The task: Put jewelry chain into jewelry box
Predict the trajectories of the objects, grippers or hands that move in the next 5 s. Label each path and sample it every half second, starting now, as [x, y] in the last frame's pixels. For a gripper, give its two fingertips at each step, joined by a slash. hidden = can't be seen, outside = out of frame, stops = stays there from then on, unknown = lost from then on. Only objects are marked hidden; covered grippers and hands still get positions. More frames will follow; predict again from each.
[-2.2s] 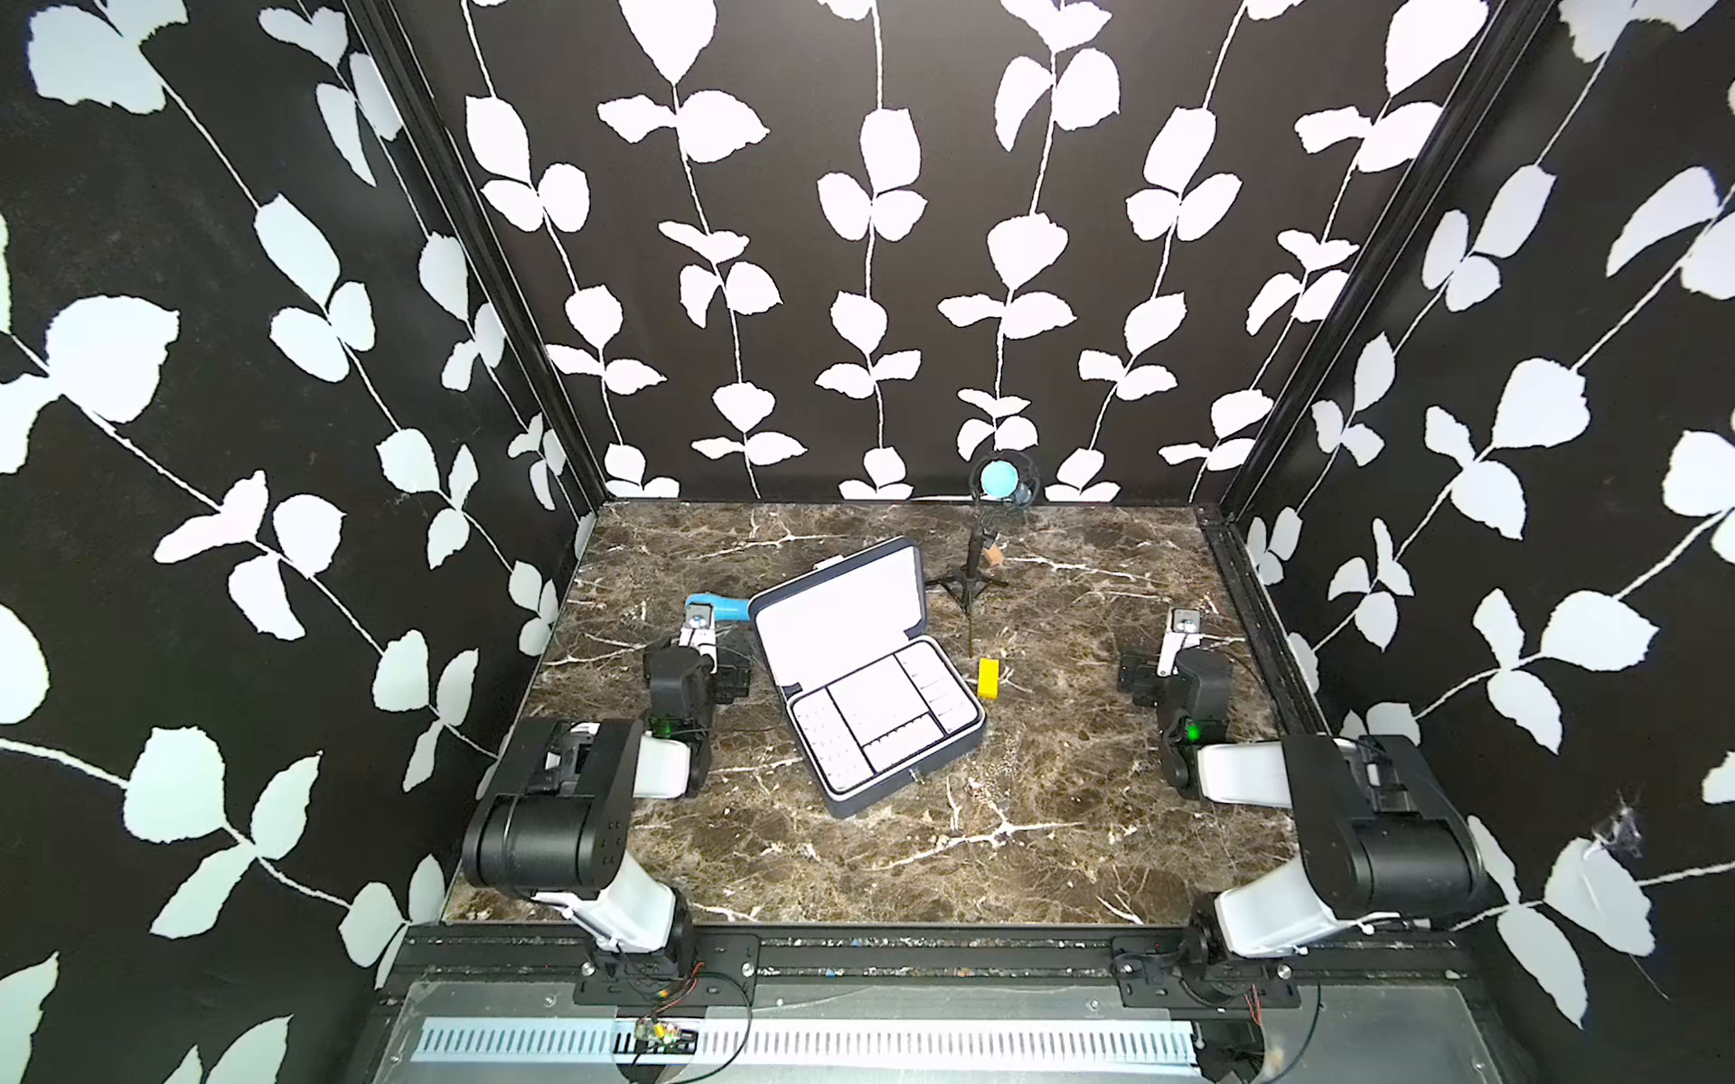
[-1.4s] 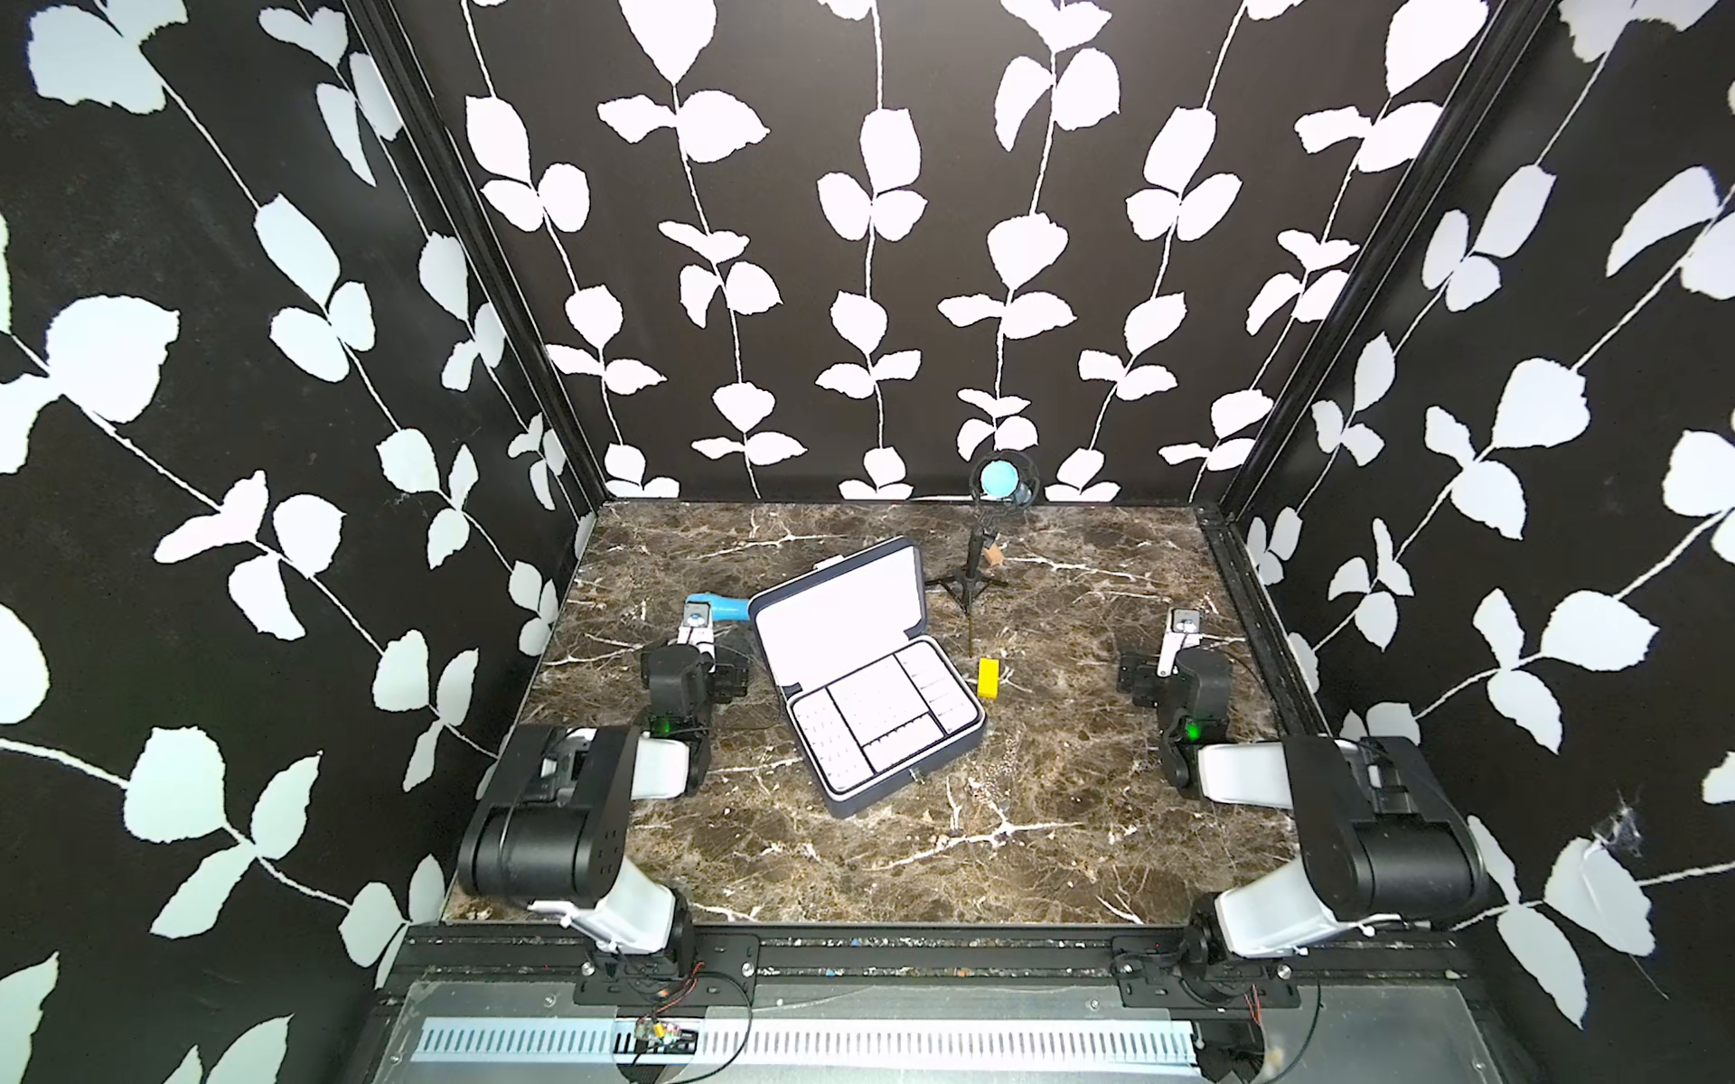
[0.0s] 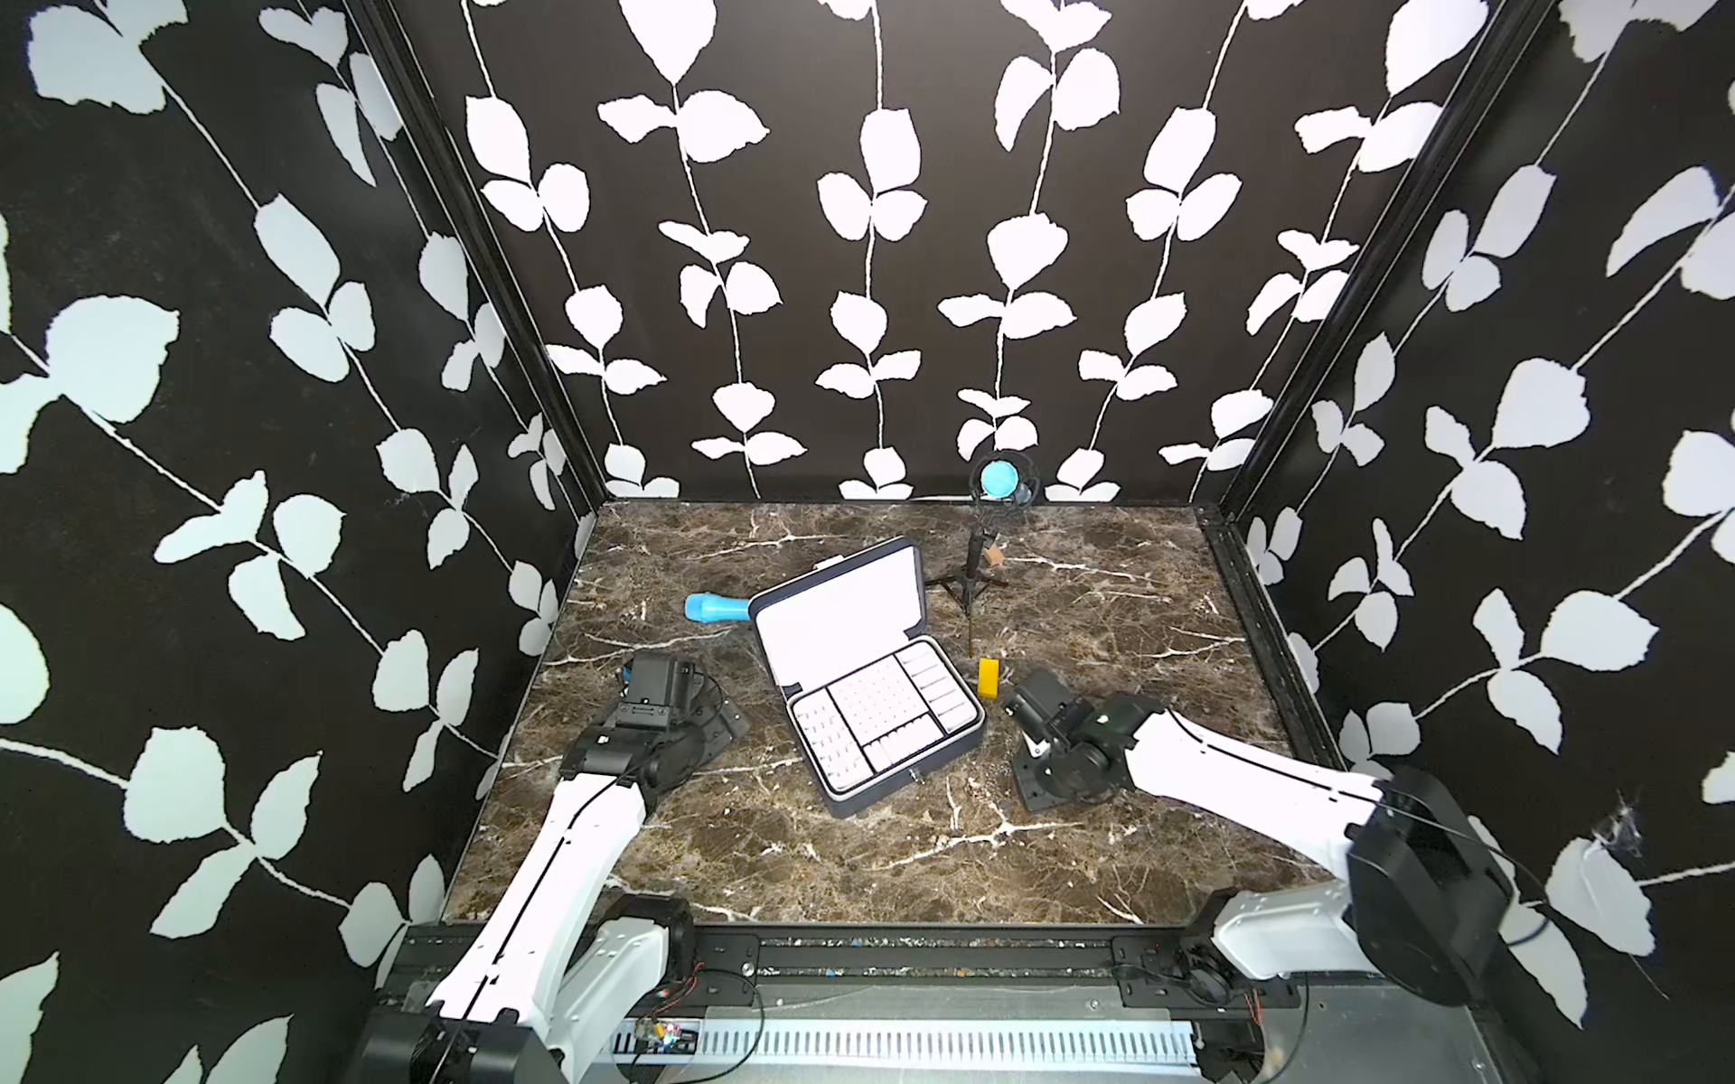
robot's left gripper: [678, 762]/[736, 716] [684, 762]/[741, 717] [686, 760]/[743, 716] [683, 759]/[740, 714] [710, 737]/[759, 699] [801, 726]/[845, 711] [825, 741]/[872, 736] [825, 744]/[872, 741] [880, 727]/[925, 756] [928, 697]/[955, 728] [967, 691]/[988, 719]
robot's right gripper: [1021, 793]/[1052, 785] [997, 786]/[1013, 782] [992, 790]/[1004, 786] [990, 790]/[1002, 786] [994, 797]/[1007, 793] [1000, 802]/[1011, 798] [1012, 802]/[1013, 802] [1014, 781]/[1015, 780] [1010, 719]/[1011, 719] [1036, 693]/[1037, 694] [1055, 690]/[1056, 691]

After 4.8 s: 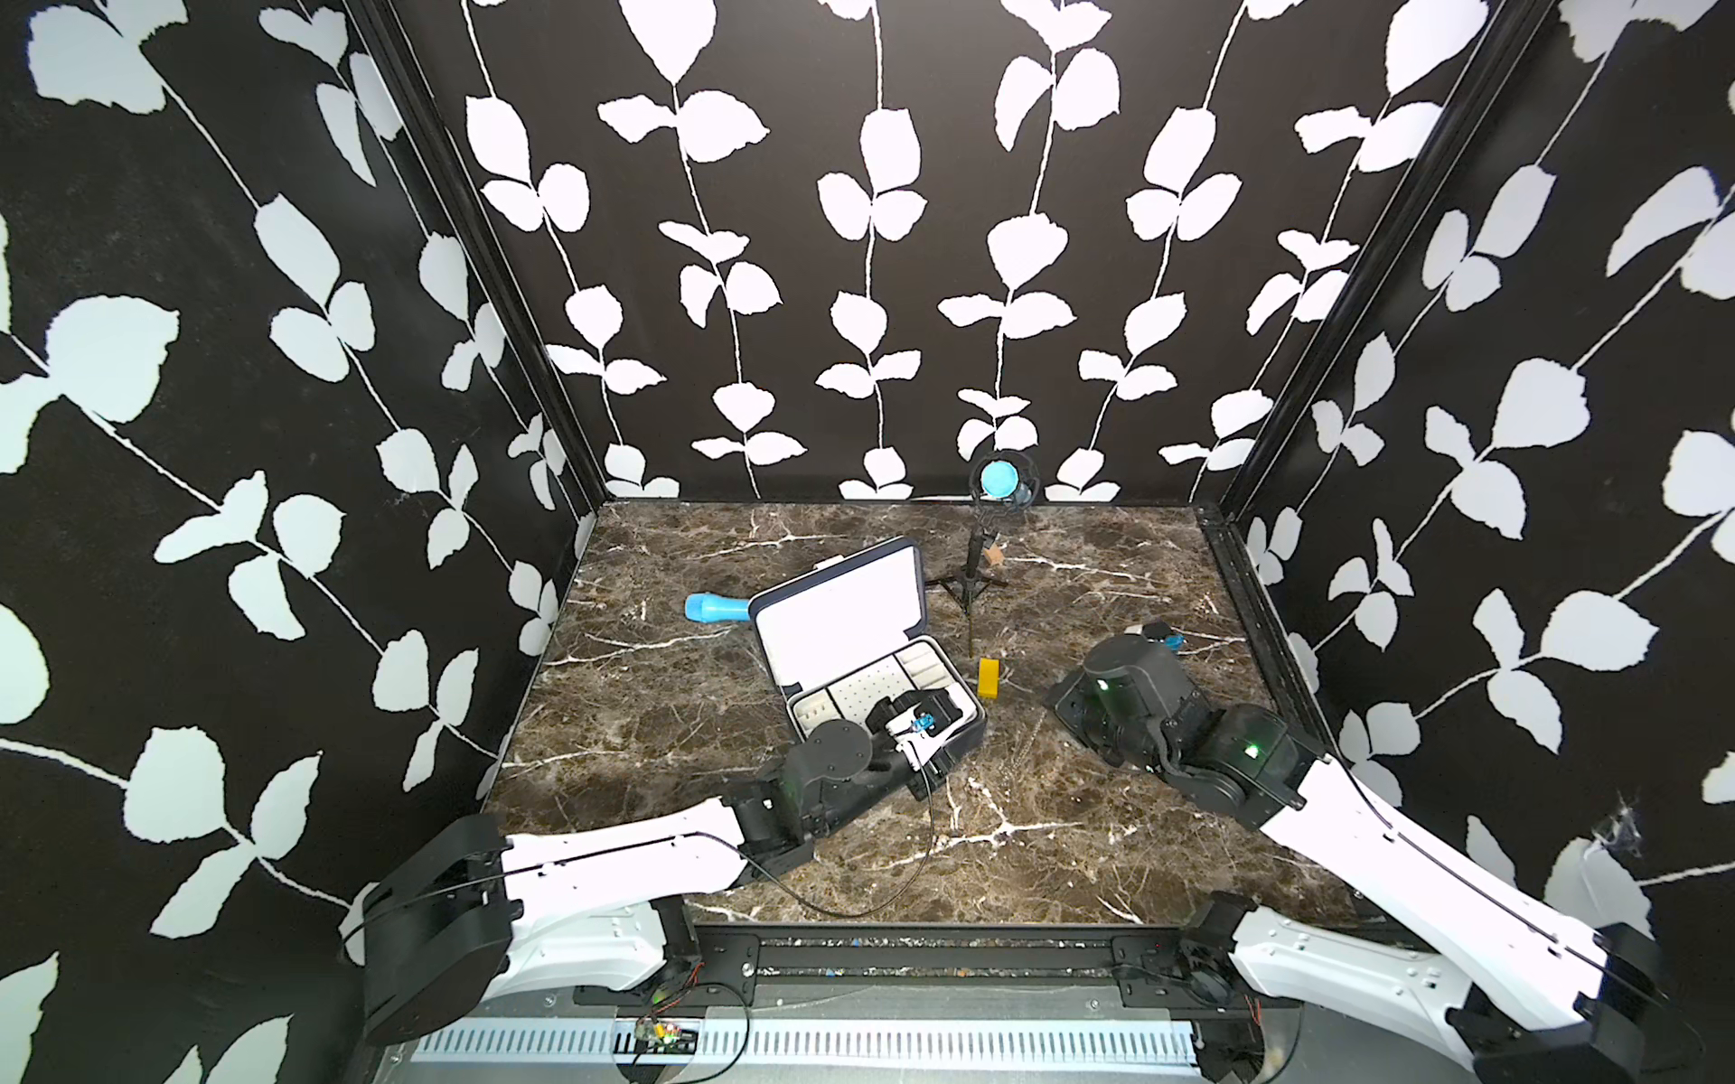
silver jewelry chain: [1006, 675] [1006, 675] [1006, 675] [1006, 675] [1006, 675] [1006, 675] [1003, 683] [996, 703] [989, 724] [937, 685] [873, 688]
robot's left gripper: [958, 689]/[981, 720] [993, 705]/[1010, 729] [1024, 705]/[1040, 730] [1031, 695]/[1047, 717] [1026, 688]/[1039, 705] [1030, 687]/[1037, 695] [1030, 686]/[1031, 687] [1027, 689]/[1028, 690] [999, 669]/[999, 669] [939, 623]/[940, 623] [876, 632]/[877, 632]
robot's right gripper: [1054, 690]/[1054, 690] [1054, 683]/[1055, 684] [1050, 675]/[1051, 676] [1044, 675]/[1045, 676] [1041, 672]/[1041, 673] [1037, 669]/[1038, 670] [1035, 670]/[1036, 671] [1020, 657]/[1041, 688] [1076, 656]/[1130, 665] [1012, 690]/[1060, 656] [990, 676]/[1035, 663]

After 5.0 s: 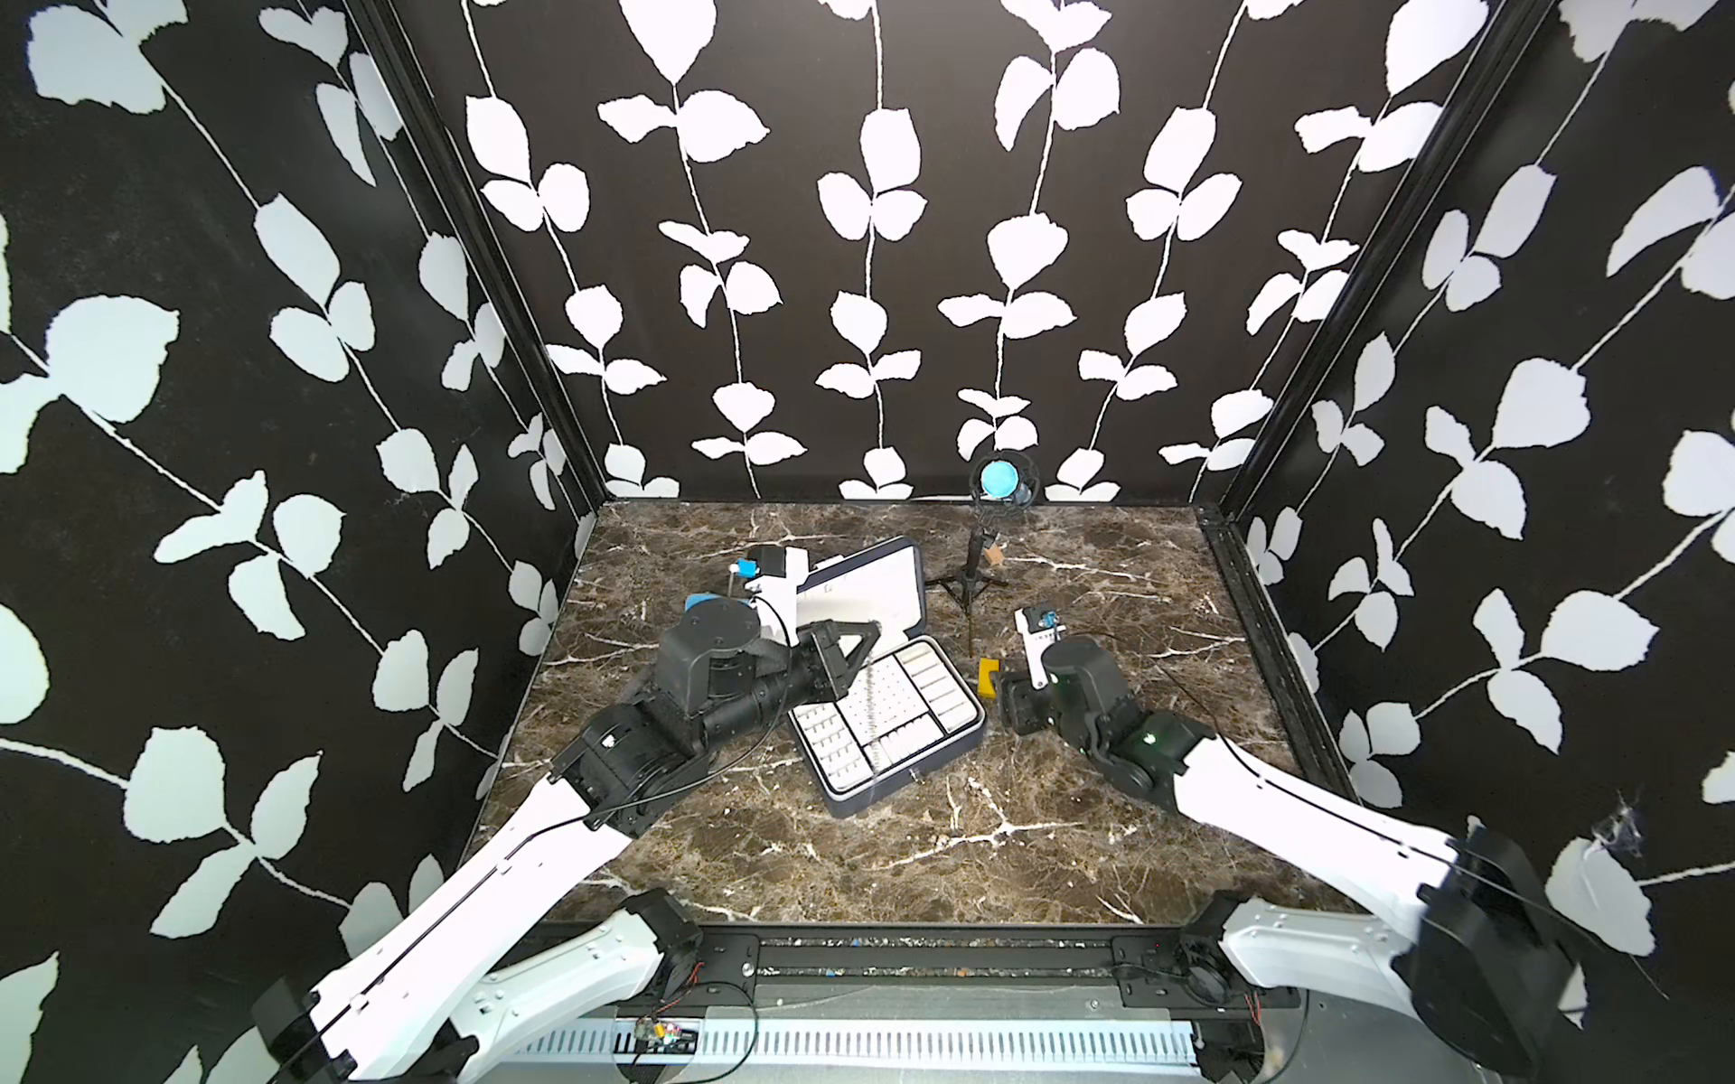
grey jewelry box: [865, 677] [865, 677] [878, 680] [910, 696] stops
silver jewelry chain: [873, 688] [859, 694] [851, 713] [858, 729] [851, 730] stops
robot's left gripper: [876, 632]/[877, 632] [855, 651]/[856, 651] [850, 663]/[851, 663] [852, 680]/[853, 679] [843, 672]/[844, 672] [838, 645]/[839, 645] [835, 647]/[835, 647] stops
robot's right gripper: [990, 676]/[1035, 663] [959, 703]/[996, 695] [984, 715]/[1005, 714] [1015, 757]/[1034, 761] [994, 768]/[1026, 775] [991, 681]/[1040, 678] [919, 627]/[941, 649] [910, 602]/[923, 629] [901, 599]/[909, 627] stops

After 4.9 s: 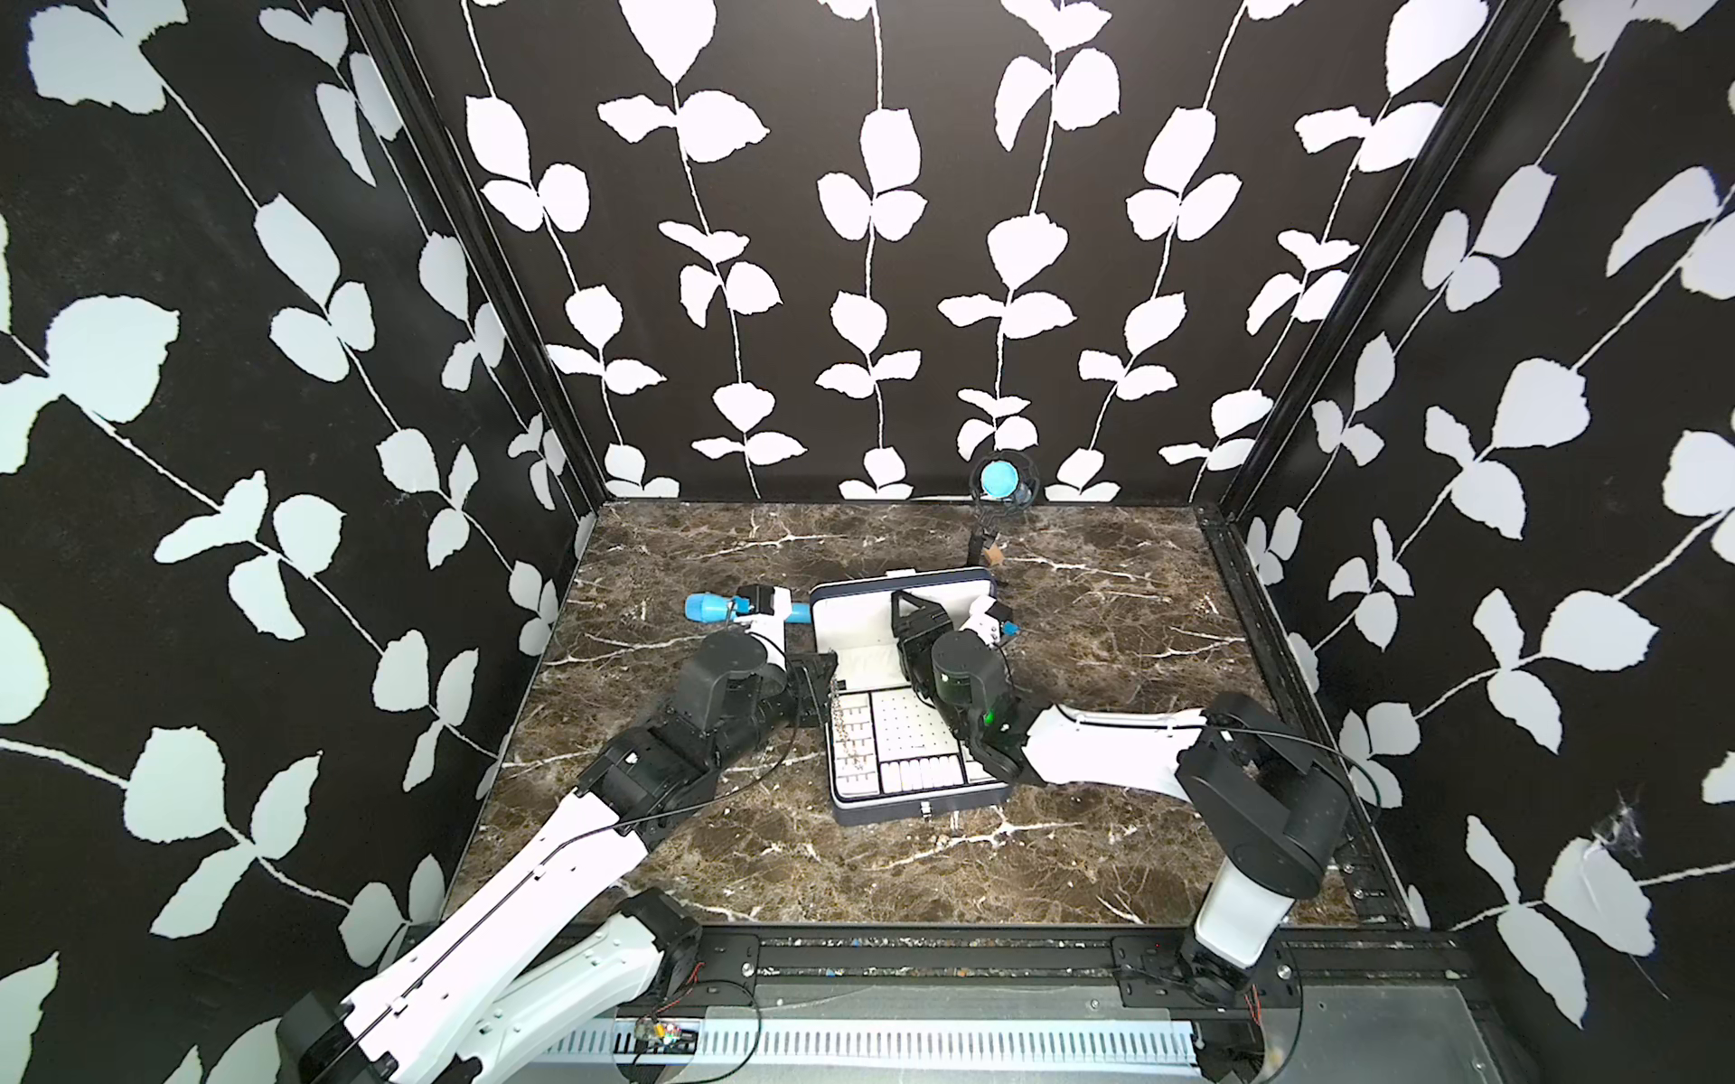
silver jewelry chain: [843, 721] [843, 721] [843, 721] [843, 721] [843, 721] [843, 721] [843, 720] [846, 696] [886, 707] stops
robot's left gripper: [832, 660]/[833, 660] [832, 661]/[833, 661] [831, 662]/[832, 662] [831, 662]/[831, 662] [831, 662]/[831, 662] [830, 662]/[831, 662] [829, 662]/[830, 662] [838, 636]/[839, 636] [880, 657]/[880, 657] [891, 667]/[891, 668] [898, 663]/[899, 664]
robot's right gripper: [895, 594]/[900, 619] [893, 595]/[896, 613] [893, 598]/[895, 610] [896, 604]/[897, 611] [897, 607]/[898, 613] [897, 611]/[898, 615] [903, 601]/[912, 628] [947, 658]/[991, 629] [918, 729]/[937, 677] [891, 762]/[916, 709] [877, 725]/[898, 693]

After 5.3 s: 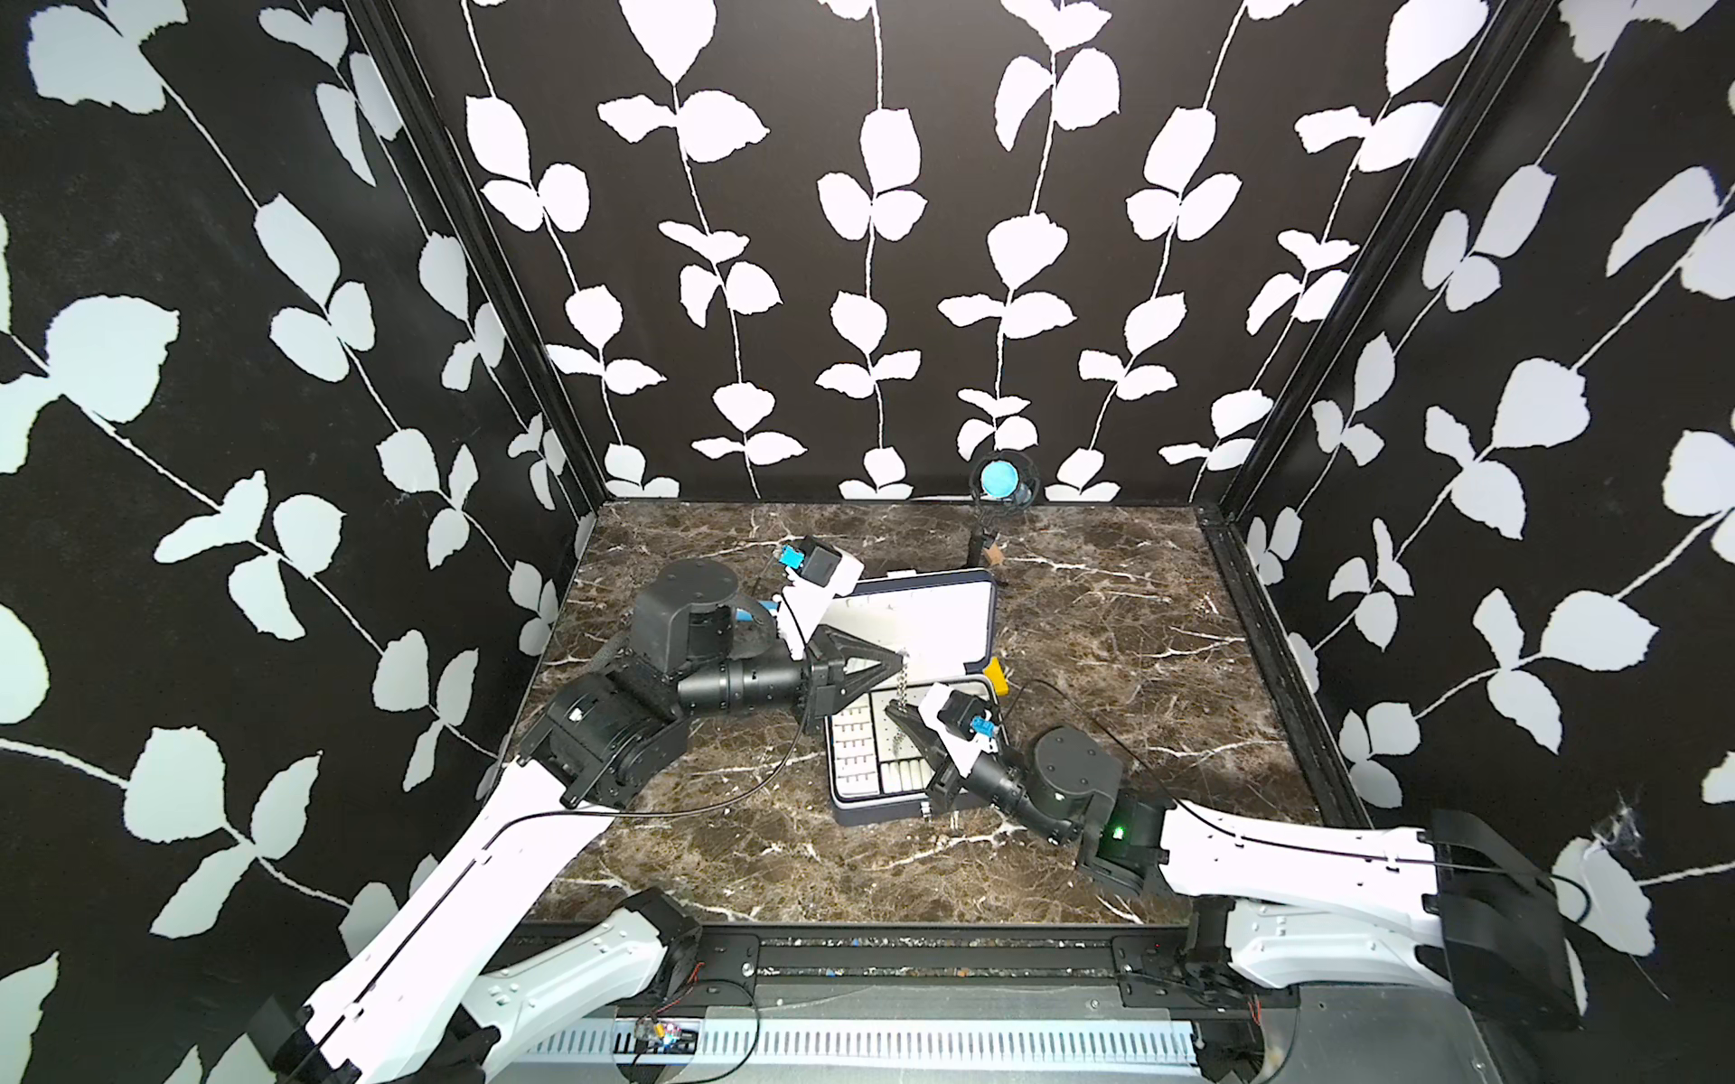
robot's left gripper: [899, 662]/[900, 663] [899, 661]/[900, 662] [898, 661]/[899, 662] [897, 661]/[897, 662] [896, 662]/[897, 662] [896, 662]/[896, 662] [895, 661]/[896, 662] [875, 652]/[875, 652] [879, 634]/[880, 634] stops

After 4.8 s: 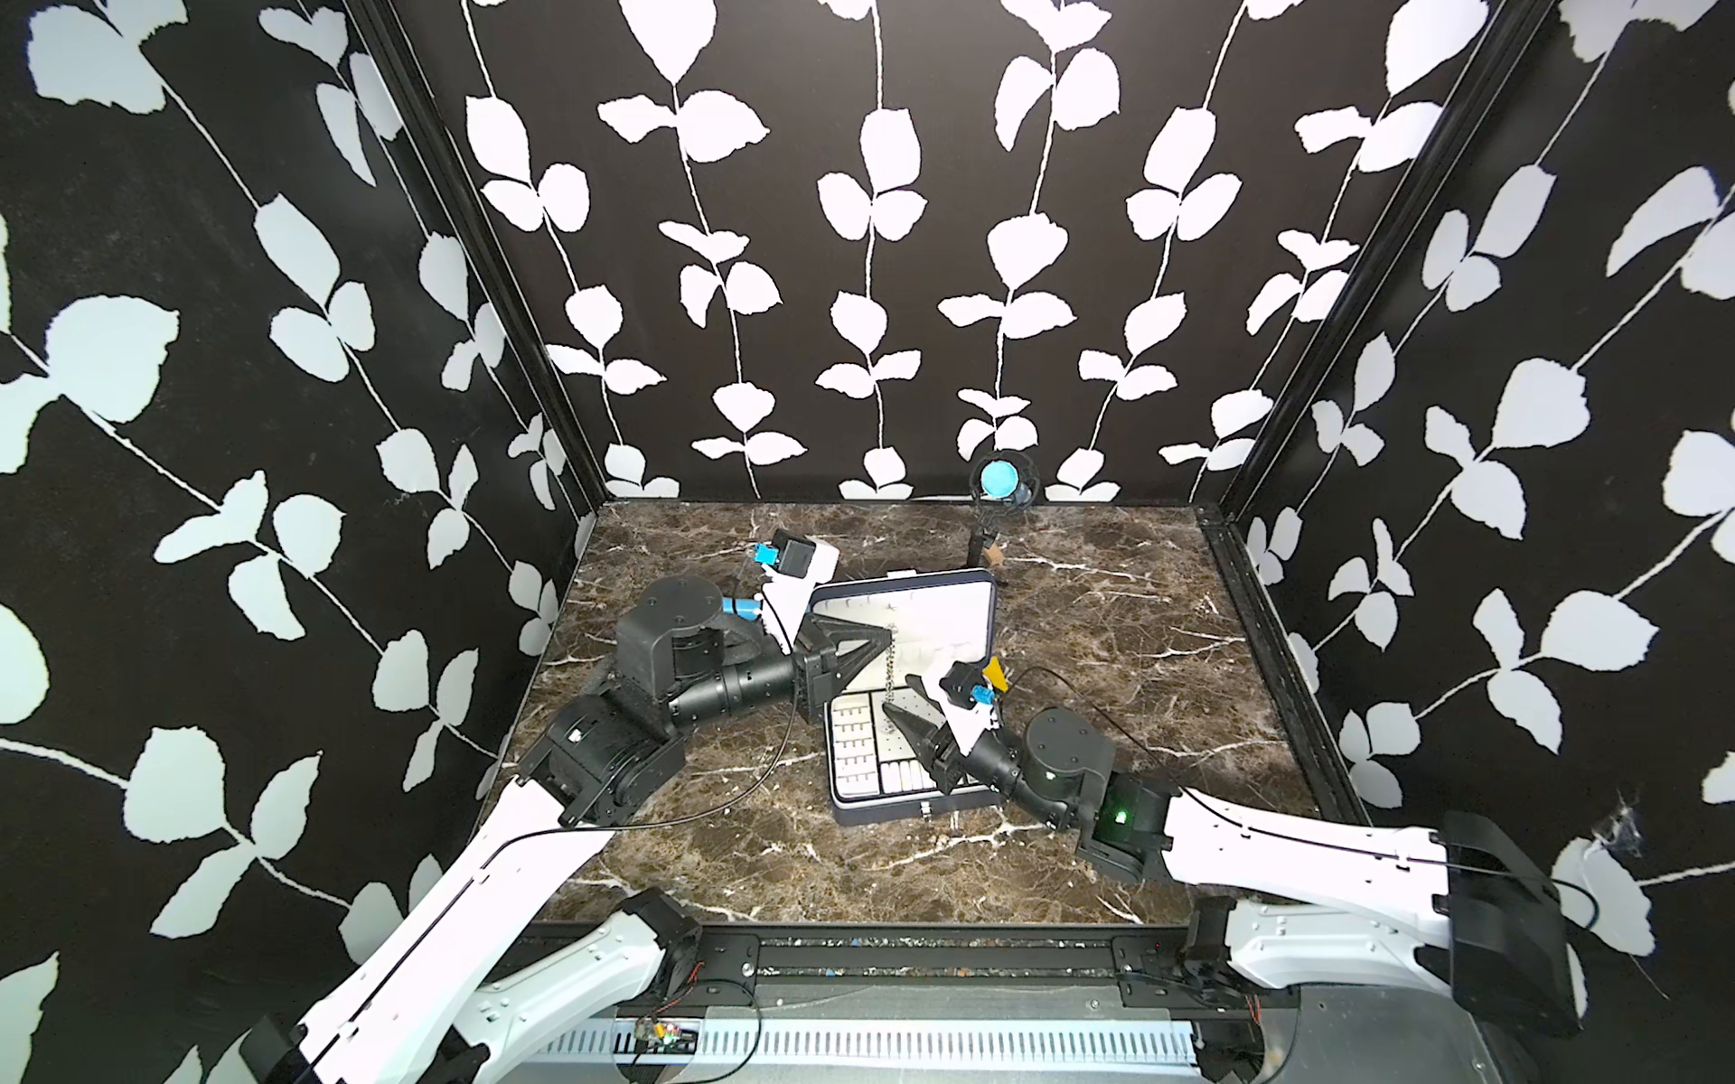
silver jewelry chain: [889, 683] [892, 683] [891, 683] [890, 674] [892, 632] stops
robot's left gripper: [888, 637]/[889, 637] [889, 638]/[890, 639] [889, 639]/[890, 640] [889, 640]/[889, 640] [859, 604]/[860, 605] [865, 593]/[866, 593] [865, 591]/[866, 591] [867, 589]/[867, 589] [866, 597]/[867, 597] [867, 610]/[868, 610] [862, 622]/[863, 622]
robot's right gripper: [883, 707]/[903, 682] [877, 711]/[899, 685] [874, 702]/[890, 683] [880, 694]/[882, 692] [910, 655]/[911, 653] [908, 605]/[909, 605] [907, 594]/[908, 593] [901, 598]/[903, 598] [904, 607]/[905, 607] [901, 612]/[907, 610] [899, 625]/[925, 616]

